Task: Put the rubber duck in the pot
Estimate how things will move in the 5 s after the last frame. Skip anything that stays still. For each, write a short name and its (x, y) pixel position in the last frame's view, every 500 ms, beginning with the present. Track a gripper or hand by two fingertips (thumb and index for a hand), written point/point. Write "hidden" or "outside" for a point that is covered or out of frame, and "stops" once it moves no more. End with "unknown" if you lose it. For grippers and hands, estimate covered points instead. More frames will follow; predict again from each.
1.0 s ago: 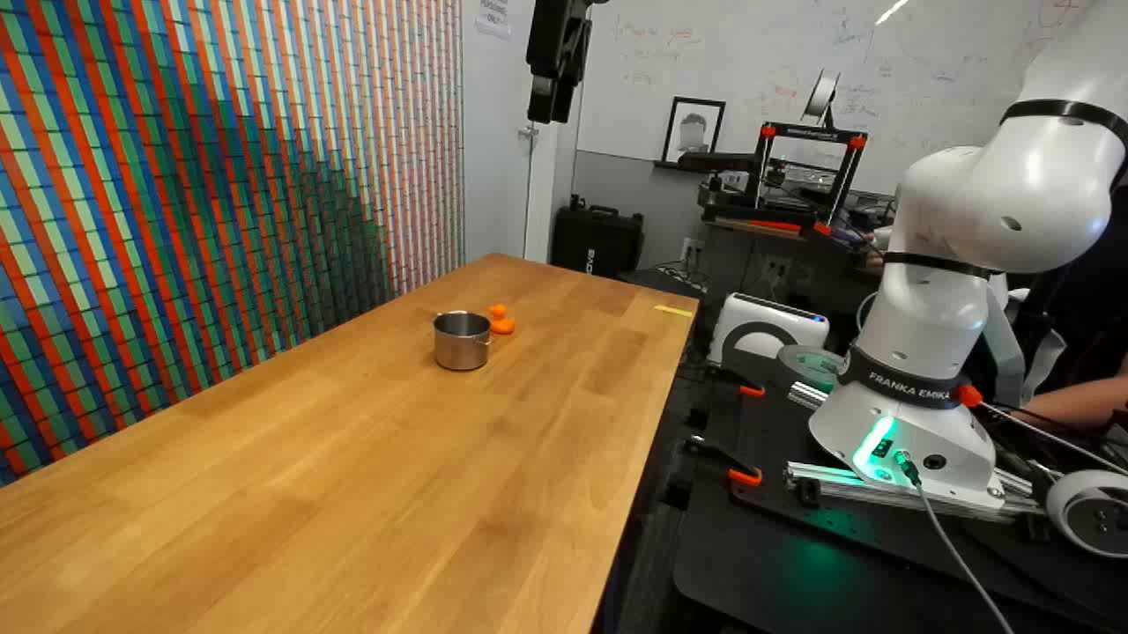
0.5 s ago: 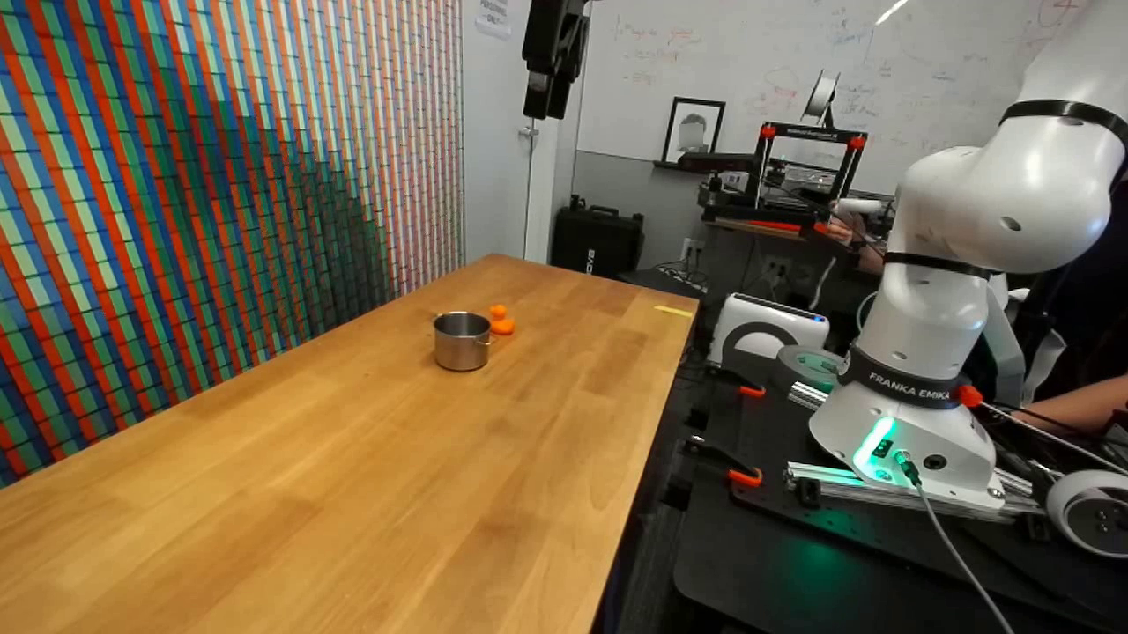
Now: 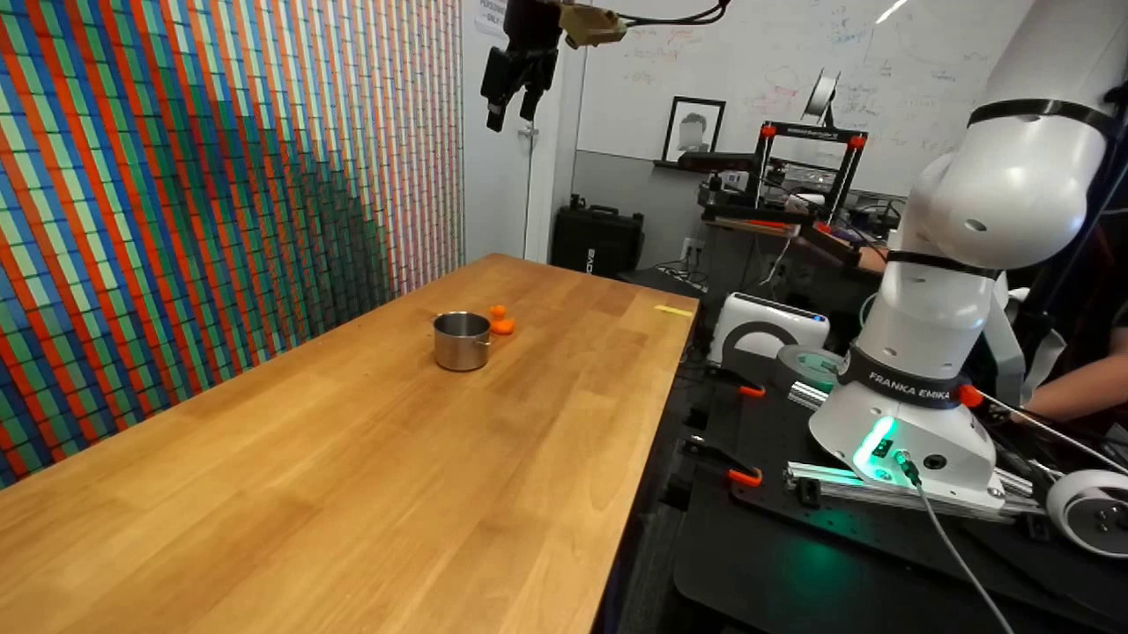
orange rubber duck: (500, 321) (500, 321) (500, 321) (500, 321) (500, 321) (501, 320) (504, 319) (492, 288) (479, 258) (461, 258) (458, 331)
human hand holding a controller: (802, 218)/(791, 231) (770, 251)/(758, 264) (742, 273)/(730, 285) (730, 283)/(716, 294) (724, 292)/(712, 303) (727, 294)/(712, 303) (733, 289)/(719, 301) (745, 267)/(730, 281) (756, 246)/(741, 260) (759, 259)/(740, 272) (755, 261)/(729, 258)
gripper: (524, 118)/(495, 129) (538, 180)/(508, 195) (539, 245)/(507, 261) (528, 286)/(496, 302) (518, 308)/(487, 325) (518, 308)/(489, 325) (508, 321)/(495, 329) (504, 311)/(490, 317) (485, 261)/(469, 265) (466, 264)/(448, 268) (466, 285)/(442, 292)

